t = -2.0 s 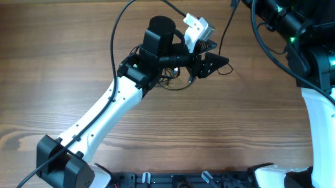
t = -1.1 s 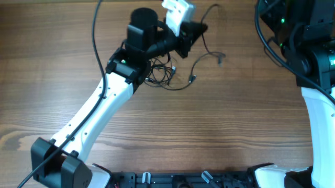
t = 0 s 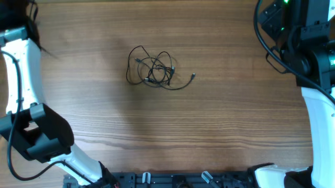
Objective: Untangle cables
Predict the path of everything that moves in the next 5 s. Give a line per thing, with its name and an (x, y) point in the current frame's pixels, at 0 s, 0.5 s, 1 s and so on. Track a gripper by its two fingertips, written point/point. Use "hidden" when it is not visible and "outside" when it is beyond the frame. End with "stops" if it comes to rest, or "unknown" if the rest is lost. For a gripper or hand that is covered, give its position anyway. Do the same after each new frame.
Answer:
thick black cable: (35, 10) (46, 17) (54, 22) (50, 22) (50, 22) (50, 22) (52, 23) (54, 25) stops
robot's left gripper: outside outside (22, 6)/outside (58, 39)/(71, 34) (67, 43)/(75, 40) (58, 21)/(65, 17) (62, 43)/(75, 36) (76, 50)/(76, 50) (56, 43)/(69, 29) (62, 53)/(71, 44) (66, 56)/(66, 56)
robot's right gripper: (272, 7)/(295, 30) (260, 14)/(283, 35) (256, 17)/(280, 37) (250, 17)/(273, 37) (248, 18)/(271, 37) (248, 18)/(271, 37) (248, 18)/(271, 38) (247, 18)/(272, 38) (246, 19)/(272, 37) (243, 20)/(269, 37) (242, 19)/(269, 36)

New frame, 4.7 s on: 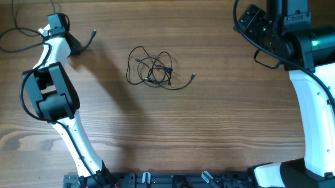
thick black cable: (54, 26) (56, 23) (49, 14) (50, 19) (50, 24) (51, 29) stops
long black cable: (163, 73) (163, 73) (163, 73) (163, 73) (163, 73) (163, 73) (165, 52) (171, 49) (186, 55) (211, 48) (224, 52)
thin kinked black cable: (150, 66) (150, 66) (150, 66) (150, 66) (150, 66) (150, 66) (162, 41) (163, 28) (124, 48) (101, 58) (108, 49)
robot's left gripper: (65, 51)/(67, 49) (58, 46)/(58, 46) (45, 9)/(45, 9) (29, 42)/(44, 23) (121, 55)/(137, 41) (160, 57)/(160, 57) (176, 16)/(176, 16) outside (109, 26)/(109, 26) (72, 52)/(72, 52) (87, 47)/(87, 47)
robot's right gripper: (242, 20)/(269, 37) (242, 19)/(269, 36) (242, 18)/(269, 35) (242, 18)/(269, 35) (218, 28)/(244, 43) (185, 44)/(212, 51) (182, 45)/(209, 51) (200, 41)/(200, 41) (272, 23)/(272, 24) outside outside

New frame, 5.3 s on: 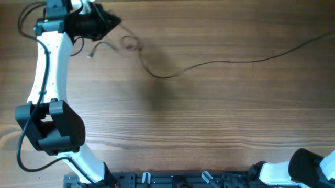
long black cable: (225, 59) (236, 67) (238, 87) stops
thin kinked black cable: (116, 41) (149, 34) (154, 29) (166, 26) (162, 24) (160, 22) (146, 31) (106, 57) (81, 60) (74, 60) (63, 81)
robot's left gripper: (121, 20)/(121, 20) (165, 3)/(165, 3) (161, 7)/(161, 7) outside outside (112, 16)/(112, 16) outside (82, 22)/(82, 22) (20, 40)/(20, 40) (55, 35)/(55, 35) (28, 61)/(28, 61)
robot's right gripper: outside outside (244, 17)/(271, 22) (155, 24)/(180, 23) (164, 21)/(170, 23) outside outside outside/(259, 4) outside/(253, 4) outside/(252, 4) outside/(243, 7)

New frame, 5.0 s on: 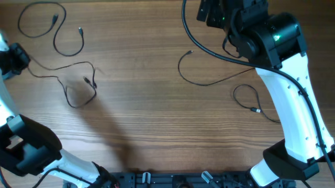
thin kinked black cable: (63, 81) (43, 81) (33, 80) (32, 79) (31, 79) (31, 79) (30, 76) (30, 76) (30, 76) (31, 72) (31, 69)
robot's left gripper: (28, 61)/(28, 61) outside outside outside/(4, 58) outside outside/(6, 72) outside outside/(10, 84) (30, 110)/(36, 93) (42, 98)/(42, 98) (47, 87)/(48, 78)
robot's right gripper: outside/(243, 7) (201, 5)/(236, 11) (198, 7)/(233, 13) (196, 9)/(231, 15) (196, 10)/(231, 15) (191, 10)/(225, 15) (186, 9)/(219, 14) (186, 12)/(219, 17) stops

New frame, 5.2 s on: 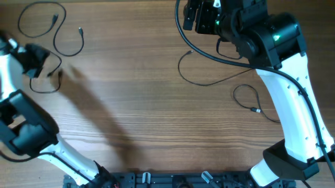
thin kinked black cable: (31, 69) (31, 69) (31, 69) (32, 70) (37, 70) (36, 68) (35, 67) (33, 70) (39, 68) stops
robot's left gripper: (43, 66)/(49, 53) (49, 56)/(59, 45) (55, 54)/(55, 54) (51, 60)/(51, 60) (36, 78)/(50, 64) (15, 92)/(23, 74) (33, 91)/(42, 78) (39, 93)/(39, 93) (58, 74)/(58, 74) (56, 89)/(53, 66) (109, 40)/(131, 28)
robot's right gripper: (185, 10)/(219, 14) (186, 14)/(219, 18) (184, 16)/(217, 19) (185, 19)/(217, 22) (184, 19)/(217, 22) (185, 19)/(217, 22) (184, 18)/(217, 22) (184, 18)/(217, 21) (184, 17)/(217, 20) (184, 17)/(217, 20) (229, 10)/(261, 25)

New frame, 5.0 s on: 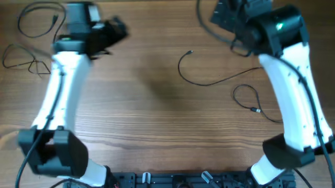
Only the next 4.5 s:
long black cable: (238, 87) (238, 87) (237, 87) (237, 88) (225, 76) (213, 64) (203, 58) (197, 63) (190, 67) (187, 69)
robot's left gripper: (109, 40)/(131, 28) (138, 47)/(163, 46) (133, 49)/(158, 48) (133, 49)/(158, 48) (133, 50)/(158, 47) (129, 38)/(147, 25) (148, 44)/(150, 15) (171, 50)/(173, 25) (161, 45)/(161, 19) (169, 44)/(169, 28)
robot's right gripper: (229, 10)/(261, 25) (260, 37)/(281, 56) (243, 59)/(254, 74) (237, 69)/(245, 82) (230, 51)/(230, 52) (202, 37)/(202, 37) (188, 45)/(188, 45) (178, 49)/(178, 49) (184, 39)/(184, 39) (177, 41)/(177, 41)

